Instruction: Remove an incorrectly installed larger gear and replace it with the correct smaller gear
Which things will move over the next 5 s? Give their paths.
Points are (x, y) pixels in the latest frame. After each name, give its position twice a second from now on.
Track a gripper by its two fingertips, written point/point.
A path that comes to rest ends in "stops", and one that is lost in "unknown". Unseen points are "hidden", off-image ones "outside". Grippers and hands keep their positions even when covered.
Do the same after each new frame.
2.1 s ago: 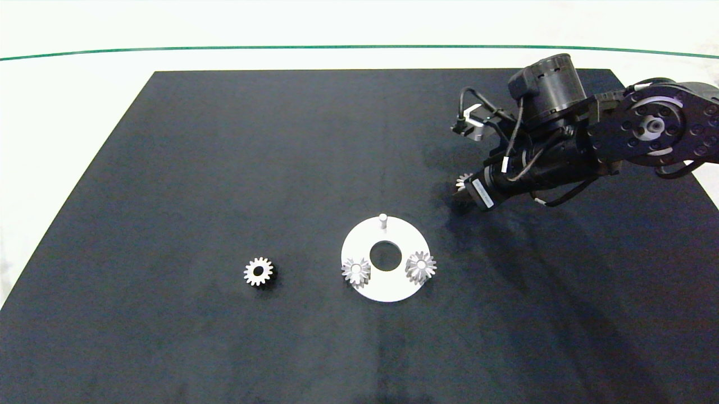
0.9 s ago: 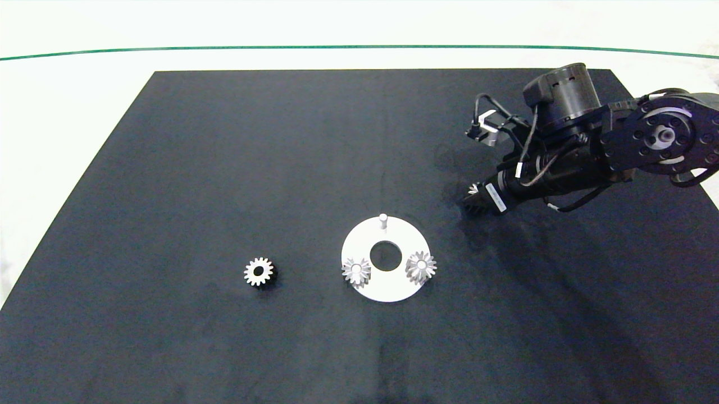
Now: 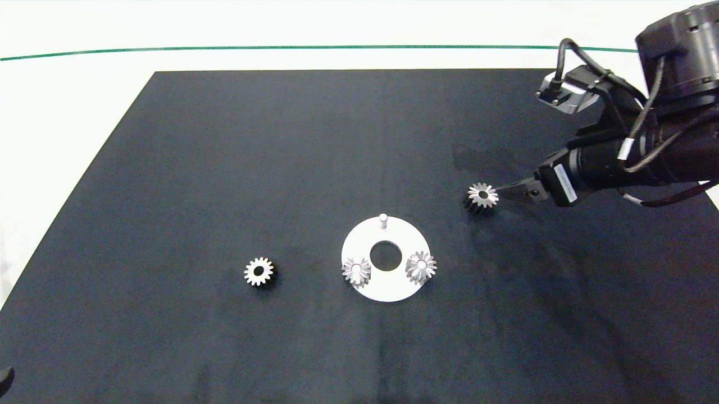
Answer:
robot's left gripper: outside (14, 303)/(84, 378) (99, 298)/(155, 375) (148, 288)/(197, 359) (191, 272)/(237, 332) (232, 268)/(276, 322) (247, 256)/(292, 303) (251, 252)/(295, 296) (246, 257)/(285, 296) (250, 259)/(283, 290) (252, 262)/(278, 287)
robot's right gripper: (500, 187)/(549, 155) (573, 151)/(639, 114) (631, 129)/(707, 90) (649, 124)/outside (655, 122)/outside (658, 133)/outside (662, 143)/outside (662, 153)/outside (663, 157)/outside stops

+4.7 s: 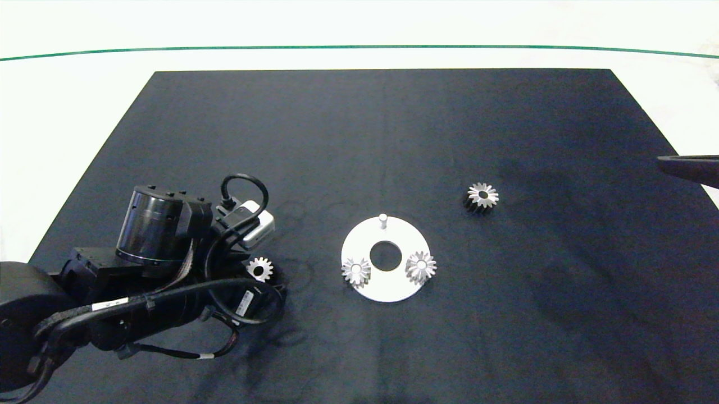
robot's left gripper: (250, 259)/(280, 287) (253, 264)/(276, 286) (257, 267)/(273, 282) (260, 270)/(270, 279) (260, 263)/(270, 272) (265, 256)/(276, 266) (247, 245)/(292, 291) (237, 246)/(282, 288) (235, 249)/(280, 289) (240, 252)/(280, 287) (246, 256)/(278, 285)
robot's right gripper: (664, 157)/outside (665, 160)/outside (665, 162)/outside (666, 162)/outside (661, 172)/outside (660, 184)/(717, 139) (656, 195)/(713, 150) (646, 201)/(702, 156) (653, 203)/(709, 158) stops

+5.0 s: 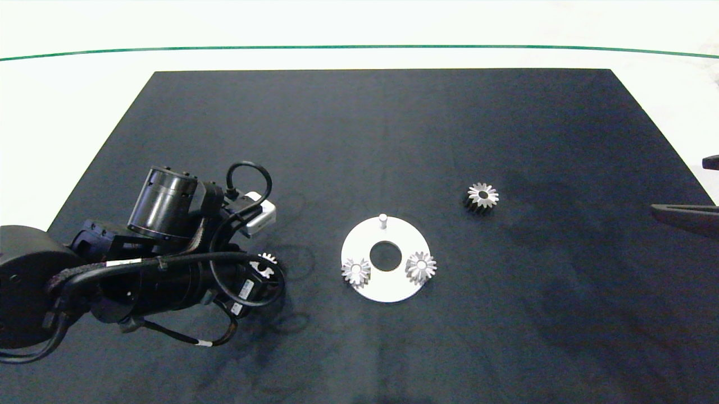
smaller silver gear: (265, 267) (265, 267) (265, 267) (266, 267) (266, 268) (266, 268) (265, 266) (271, 261) (296, 243) (325, 233) (345, 224)
robot's left gripper: (246, 256)/(278, 285) (249, 260)/(275, 283) (254, 265)/(273, 281) (259, 269)/(271, 279) (262, 273)/(267, 278) (264, 276)/(266, 277) (264, 270)/(266, 271) (271, 266)/(272, 268) (294, 243)/(296, 244) (325, 239)/(327, 241) (345, 229)/(346, 231)
robot's right gripper: (658, 204)/(713, 158) (659, 205)/(715, 159) (662, 205)/(718, 158) (665, 206)/outside (666, 207)/outside (665, 208)/outside (669, 209)/outside (672, 211)/outside (683, 217)/outside (697, 214)/outside (702, 219)/outside

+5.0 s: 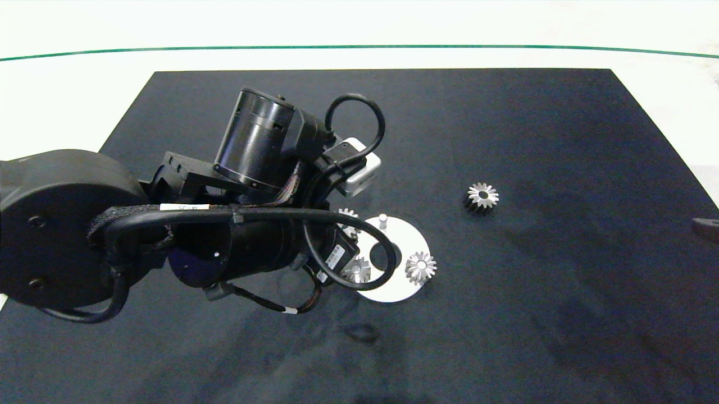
smaller silver gear: (345, 224) (364, 218) (372, 217) (378, 216) (382, 214) stops
robot's left gripper: (345, 229)/(346, 231) (361, 224)/(362, 226) (372, 220)/(374, 221) (377, 219)/(379, 220) (381, 220)/(383, 222) stops
robot's right gripper: (702, 219)/outside (709, 226)/outside (707, 234)/outside (708, 237)/outside (711, 237)/outside (715, 237)/outside (712, 245)/outside stops

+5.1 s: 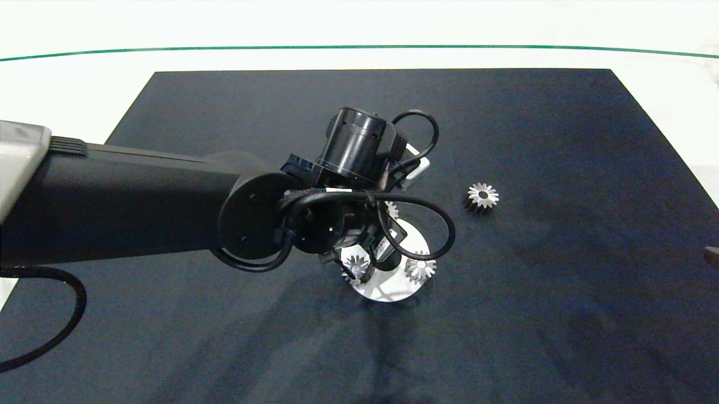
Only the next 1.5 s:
robot's left gripper: (383, 219)/(384, 220) (363, 198)/(406, 242) (363, 198)/(406, 243) (361, 192)/(405, 236)

